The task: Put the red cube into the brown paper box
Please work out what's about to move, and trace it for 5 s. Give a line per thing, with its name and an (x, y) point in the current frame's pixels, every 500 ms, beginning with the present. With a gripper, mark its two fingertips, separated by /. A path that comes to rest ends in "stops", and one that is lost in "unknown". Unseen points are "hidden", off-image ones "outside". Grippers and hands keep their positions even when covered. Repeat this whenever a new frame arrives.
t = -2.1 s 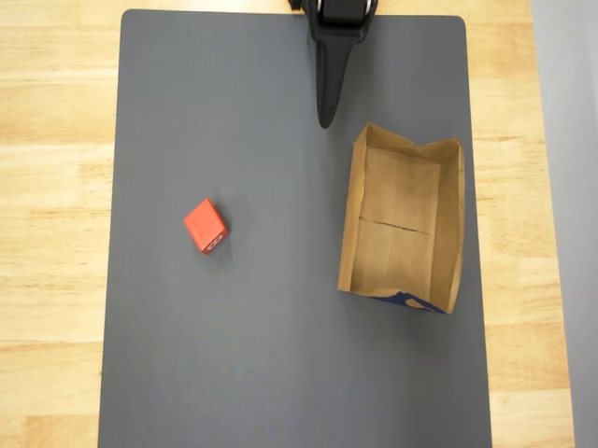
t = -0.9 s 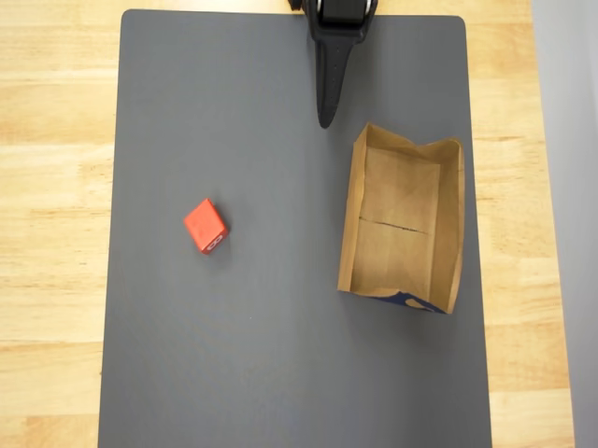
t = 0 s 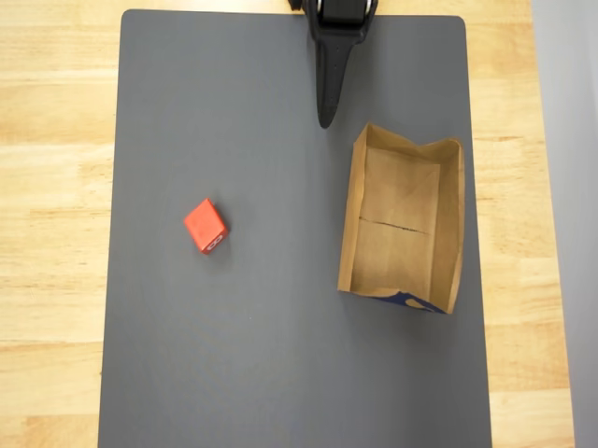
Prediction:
black robot gripper: (324, 127)/(325, 125) (324, 127)/(325, 125) (324, 127)/(325, 125) (324, 127)/(325, 125) (324, 127)/(325, 125) (324, 127)/(325, 125) (323, 127)/(324, 126) (319, 136)/(320, 134) (263, 158)/(265, 160) (195, 187)/(199, 222) (192, 196)/(205, 244)

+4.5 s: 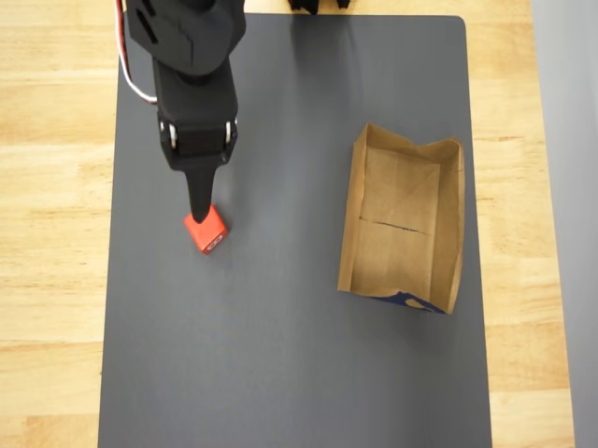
red cube: (206, 226) (206, 226) (206, 225) (200, 221) (211, 224) (320, 196) (382, 196) (383, 229) (396, 245) (422, 252) (427, 254)
black robot gripper: (195, 187)/(199, 222) (192, 196)/(205, 244) (189, 204)/(209, 258) (189, 206)/(207, 247) (198, 206)/(219, 252) (302, 184)/(333, 227) (362, 186)/(398, 223) (365, 212)/(400, 244) (356, 194)/(382, 213) (344, 152)/(353, 156) (329, 131)/(332, 130)

